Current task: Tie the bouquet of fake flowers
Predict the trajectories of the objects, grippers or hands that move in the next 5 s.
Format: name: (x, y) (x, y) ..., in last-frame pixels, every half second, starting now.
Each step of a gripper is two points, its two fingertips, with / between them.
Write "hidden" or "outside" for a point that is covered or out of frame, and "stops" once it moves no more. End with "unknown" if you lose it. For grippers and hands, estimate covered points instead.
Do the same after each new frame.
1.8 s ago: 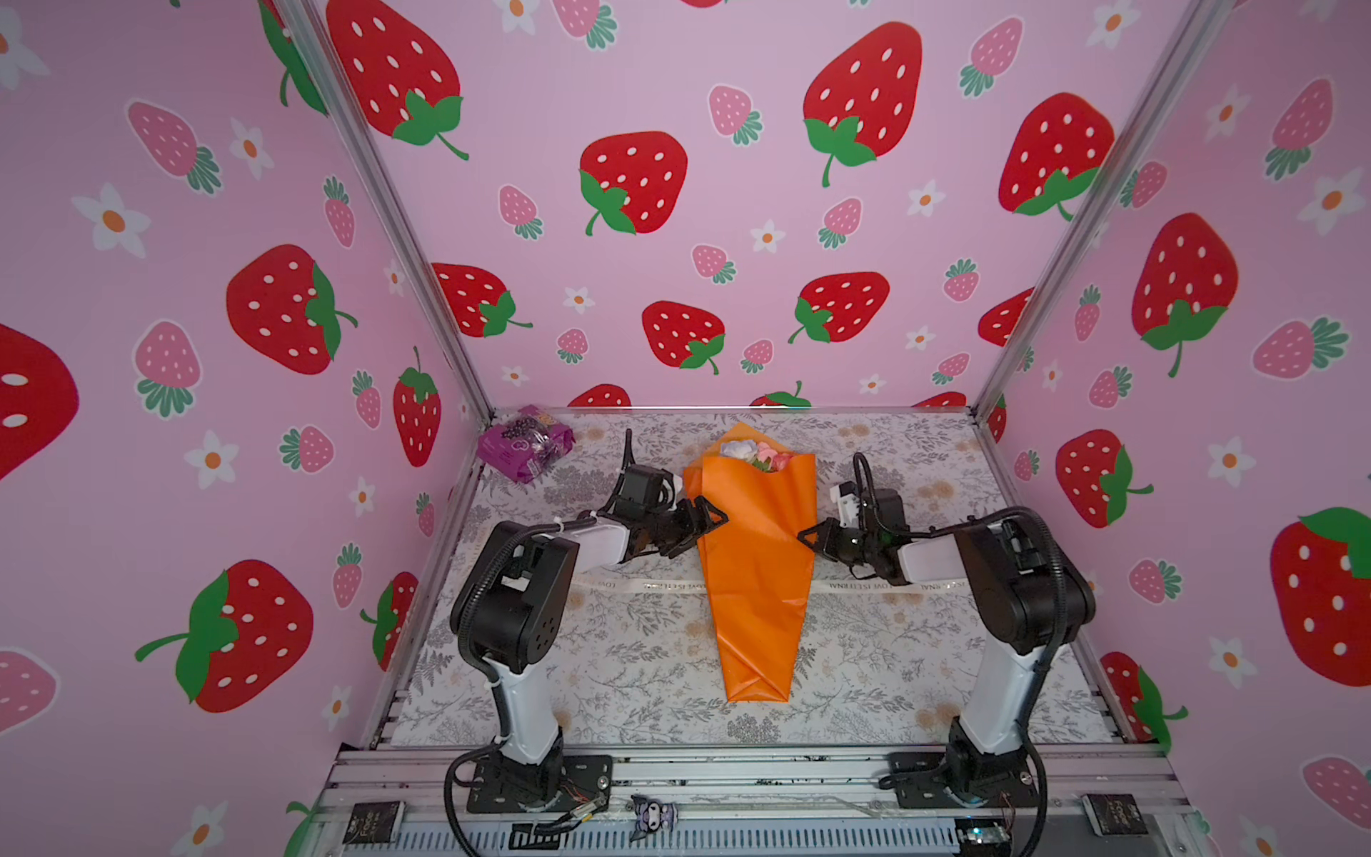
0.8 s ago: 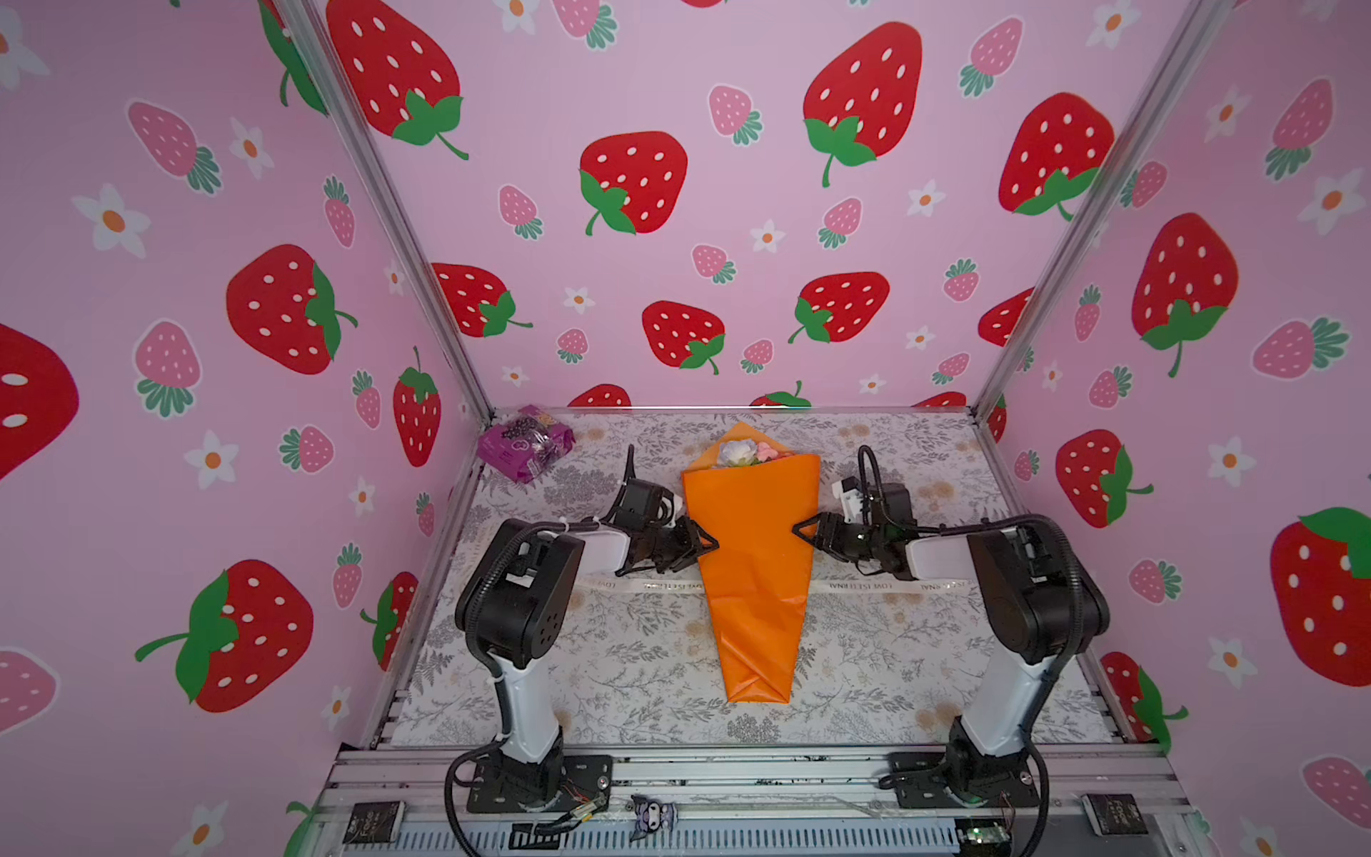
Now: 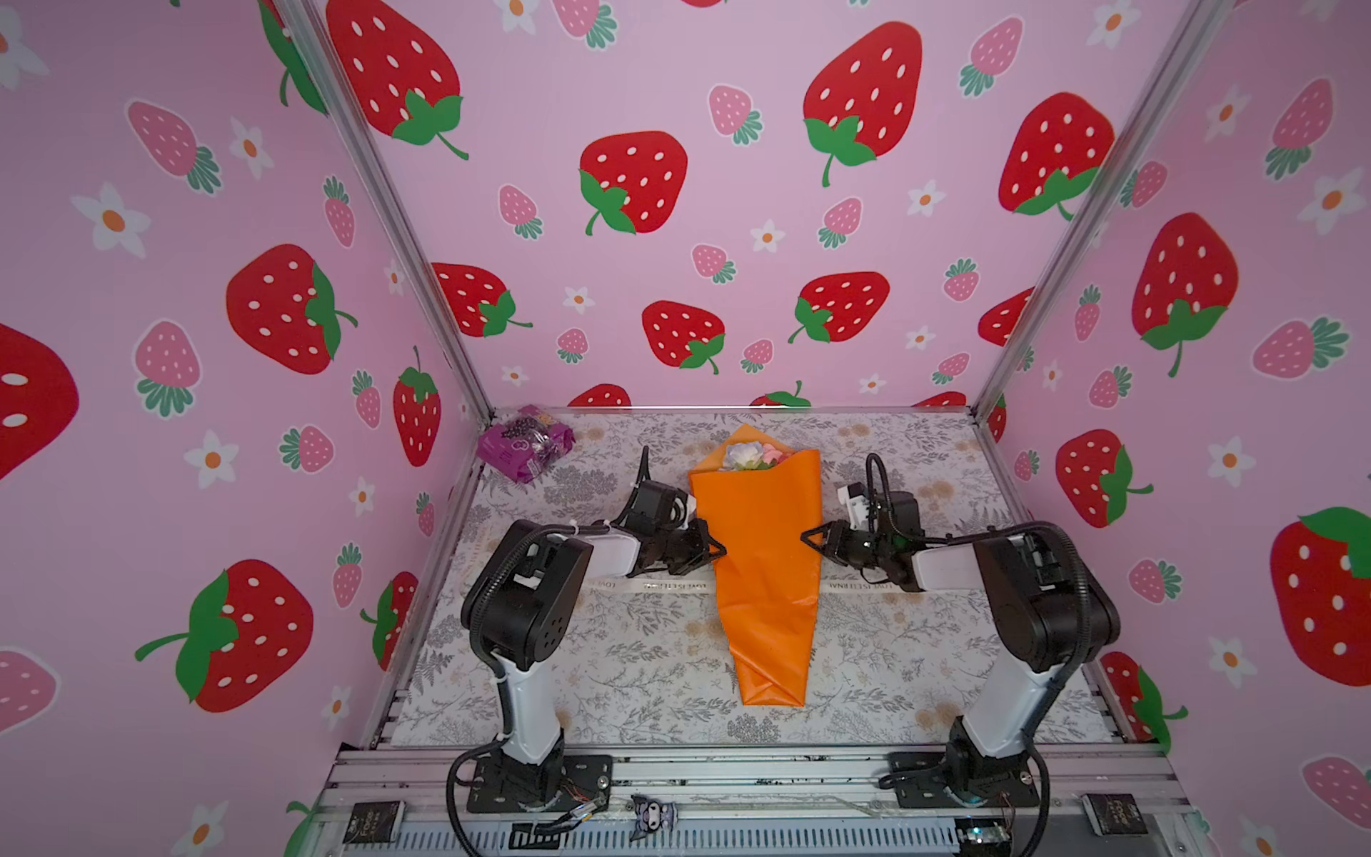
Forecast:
left gripper: (726, 548)/(716, 557) (728, 551)/(716, 559) (733, 544)/(720, 553) (679, 551)/(664, 566) (626, 557)/(608, 580) (572, 563)/(553, 593) (575, 555)/(562, 583) (578, 548)/(574, 572) (580, 546)/(580, 563) (589, 544)/(589, 553) (608, 546)/(608, 554)
right gripper: (799, 533)/(808, 544) (803, 546)/(812, 555) (803, 540)/(812, 551) (851, 550)/(863, 565) (899, 560)/(915, 579) (947, 570)/(966, 593) (948, 567)/(964, 587) (951, 561)/(964, 576) (955, 559)/(962, 570) (983, 538)/(992, 551) (884, 531)/(892, 543)

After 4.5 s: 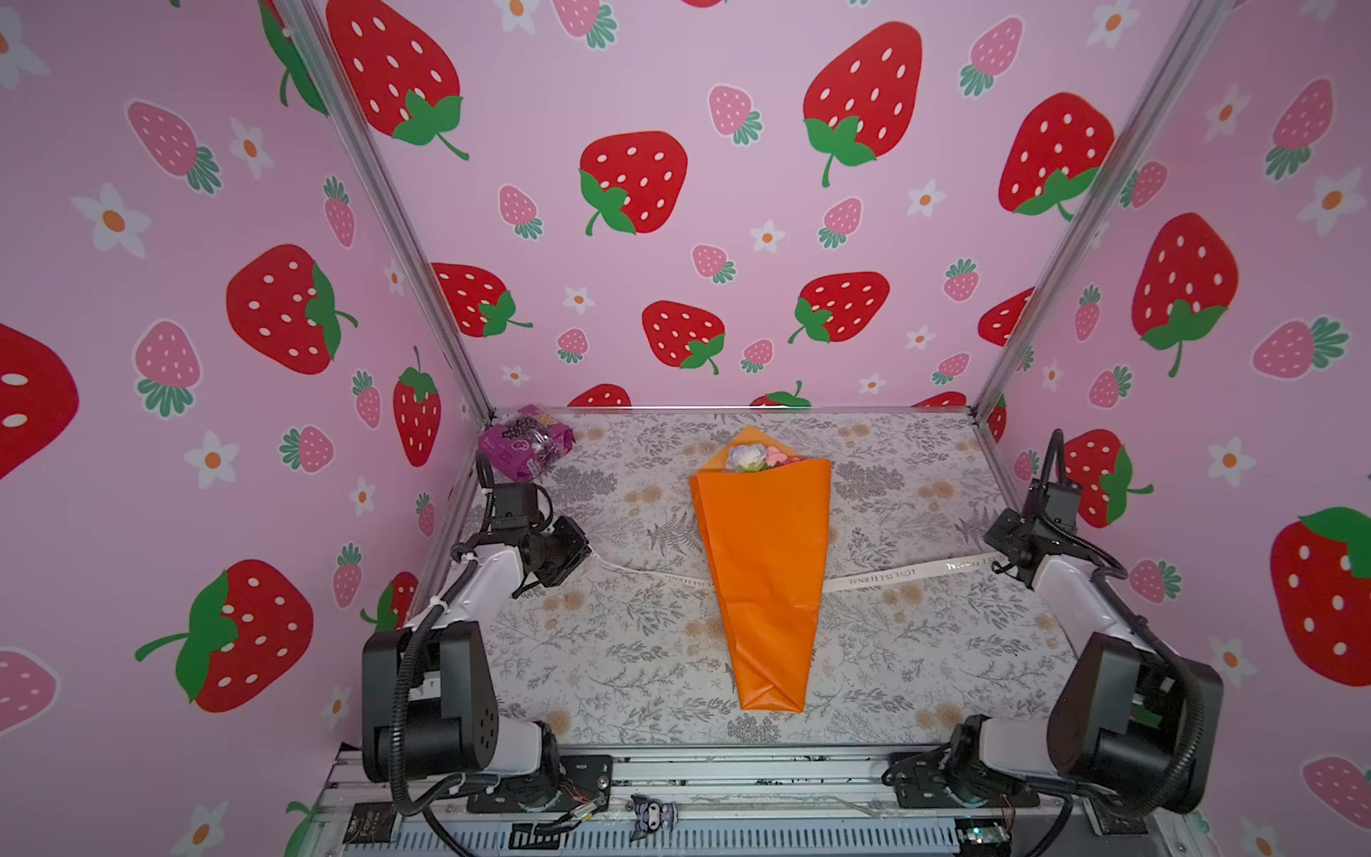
cream ribbon: (784, 578) (767, 572) (750, 566) (733, 559) (729, 563) (728, 566) (730, 566) (730, 566) (737, 558) (748, 554) (757, 556)
left gripper: (589, 544)/(589, 553) (608, 546)/(608, 554) (626, 547)/(626, 556) (645, 548)/(645, 557) (673, 523)/(670, 536) (715, 515)/(710, 528) (765, 528)/(761, 537) (767, 532)/(761, 539) (748, 516)/(740, 527) (736, 521)/(728, 532) (749, 541)/(742, 553)
right gripper: (983, 538)/(992, 551) (884, 531)/(892, 543) (785, 525)/(792, 535) (685, 518)/(692, 527) (718, 521)/(727, 535) (758, 521)/(760, 541) (786, 527)/(777, 548) (759, 535)/(763, 548) (768, 506)/(772, 517) (795, 499)/(797, 509) (815, 509)/(815, 520)

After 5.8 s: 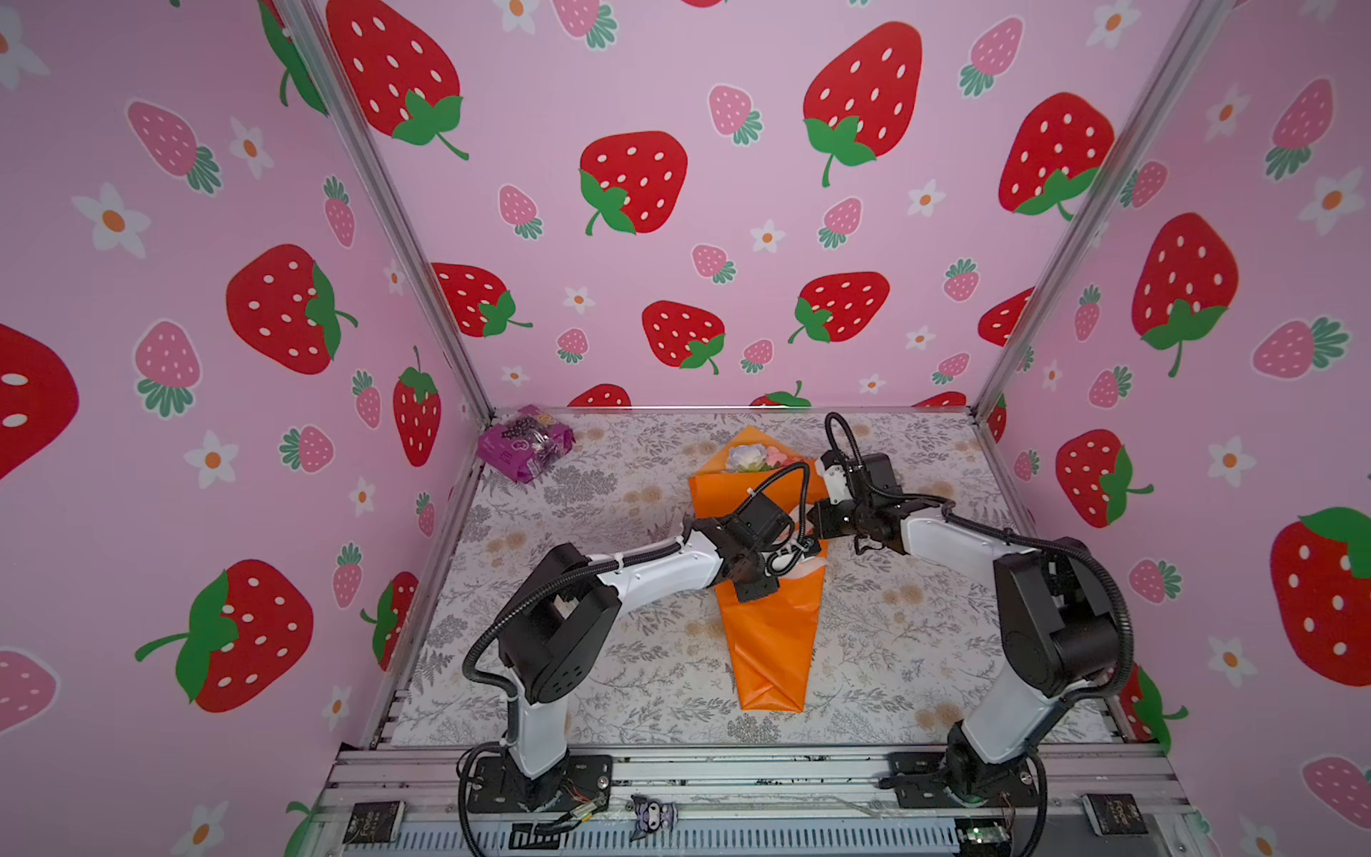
left gripper: (797, 555)/(786, 572) (801, 552)/(787, 570) (795, 546)/(782, 565) (794, 539)/(781, 560) (794, 539)/(779, 560) (793, 538)/(778, 561) (788, 538)/(774, 561) (786, 538)/(773, 561) (786, 538)/(773, 561) (786, 538)/(773, 561) (769, 559)/(758, 574)
right gripper: (810, 512)/(812, 527) (806, 516)/(809, 531) (802, 523)/(807, 538) (795, 538)/(801, 552) (788, 552)/(794, 565) (781, 567)/(788, 578) (778, 558)/(783, 570) (780, 553)/(784, 566) (778, 554)/(783, 566) (776, 555)/(780, 566) (788, 581)/(793, 593)

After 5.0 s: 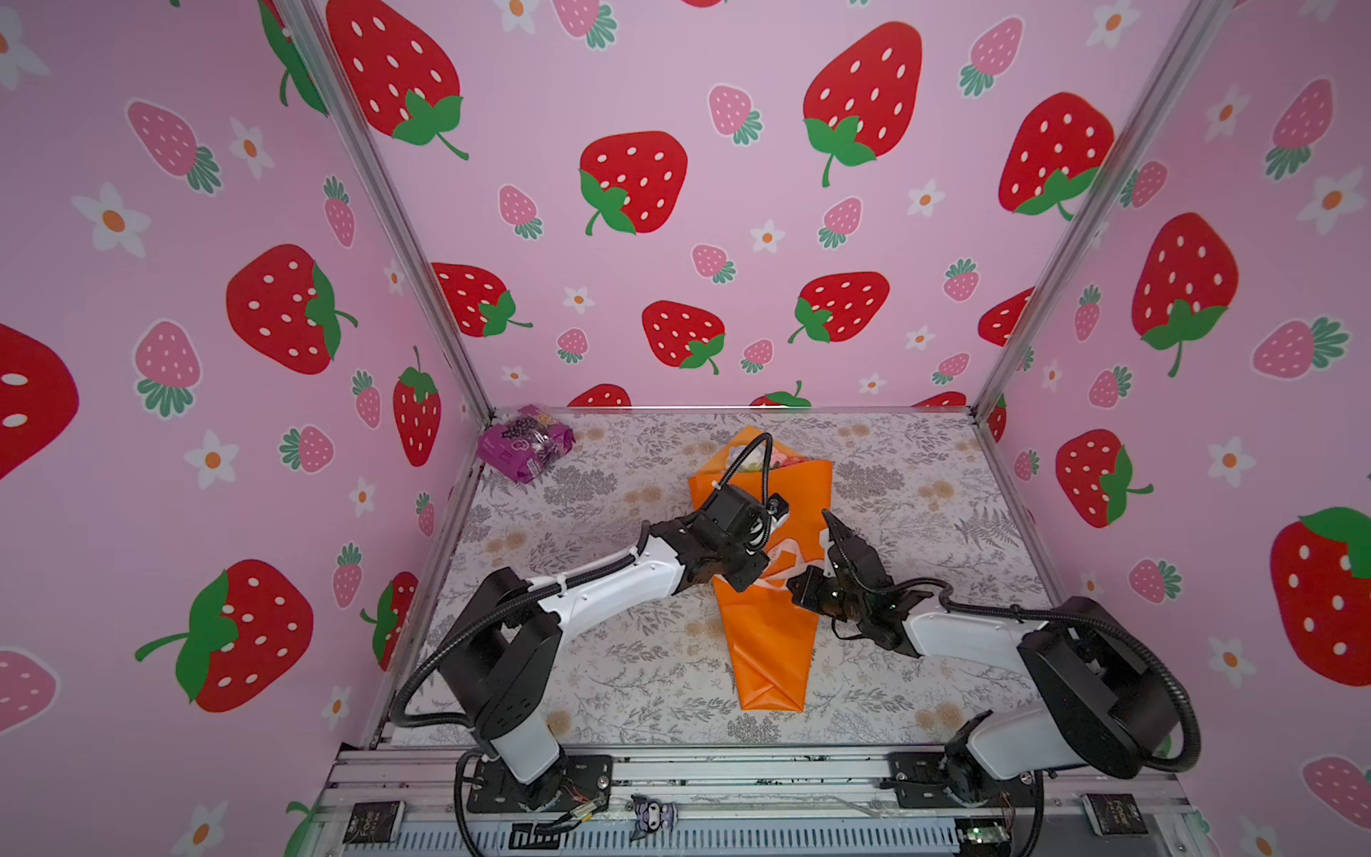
left gripper: (769, 559)/(758, 574) (712, 565)/(705, 578) (676, 564)/(673, 576) (668, 552)/(666, 563) (674, 551)/(672, 561) (678, 551)/(676, 561) (680, 551)/(678, 561) (681, 551)/(679, 561) (681, 551)/(679, 561) (678, 551)/(676, 561) (661, 553)/(659, 563)
right gripper: (788, 581)/(793, 593) (789, 587)/(794, 598) (796, 579)/(799, 590) (822, 561)/(822, 571) (860, 549)/(863, 559) (873, 554)/(881, 569) (867, 566)/(880, 593) (853, 562)/(868, 596) (849, 567)/(860, 591) (859, 557)/(865, 569) (875, 534)/(881, 542)

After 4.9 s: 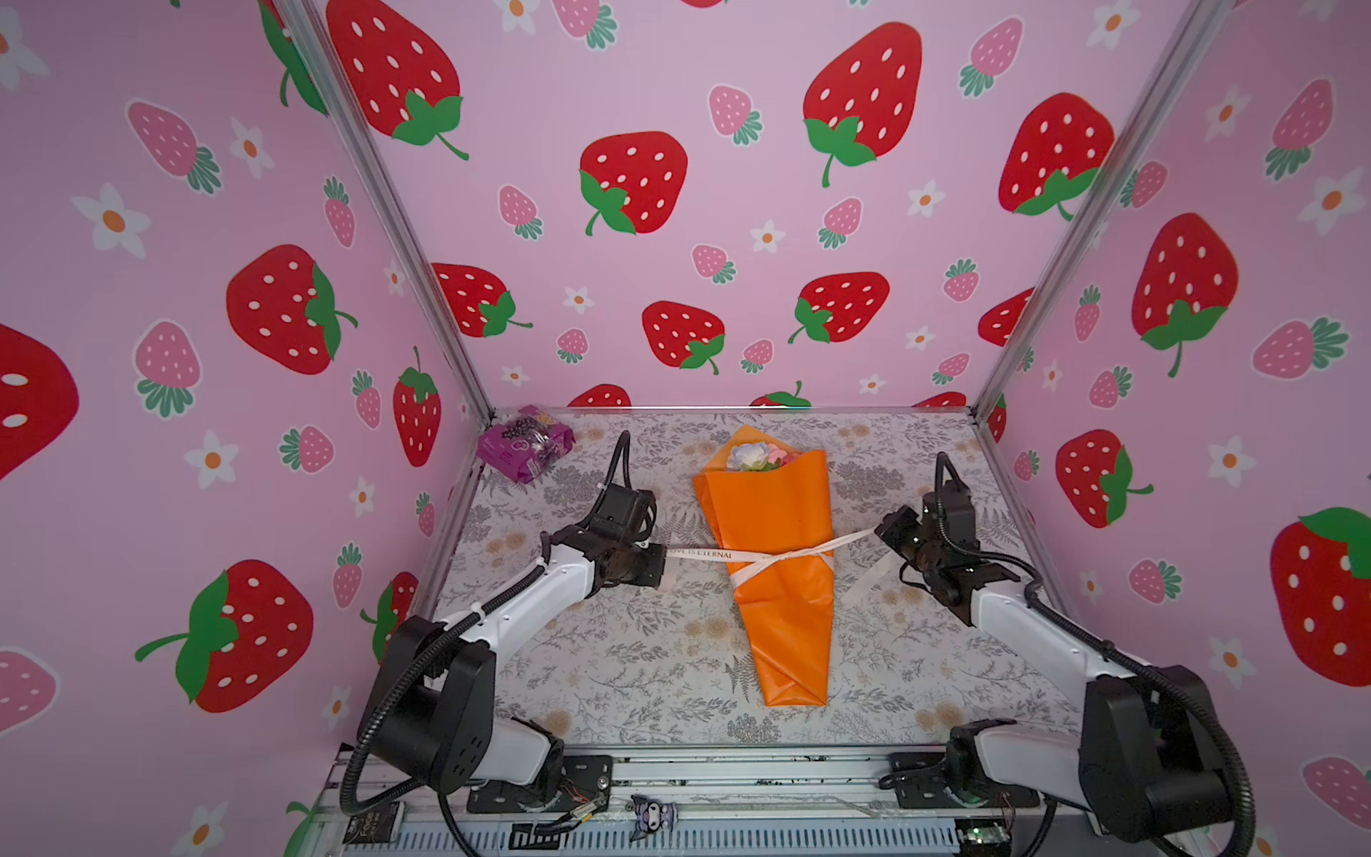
left gripper: (666, 551)/(664, 561) (643, 563)/(641, 572) (605, 560)/(604, 568) (570, 555)/(572, 563) (538, 557)/(538, 566) (536, 563)/(536, 572) (557, 551)/(561, 561) (576, 533)/(583, 555) (641, 553)/(653, 576) (628, 536)/(636, 553) (628, 540)/(636, 557)
right gripper: (874, 529)/(880, 538) (880, 553)/(885, 559) (902, 542)/(907, 550) (917, 536)/(921, 542) (923, 531)/(928, 540) (928, 536)/(932, 542) (925, 533)/(930, 540) (936, 508)/(930, 531) (906, 546)/(906, 563) stops

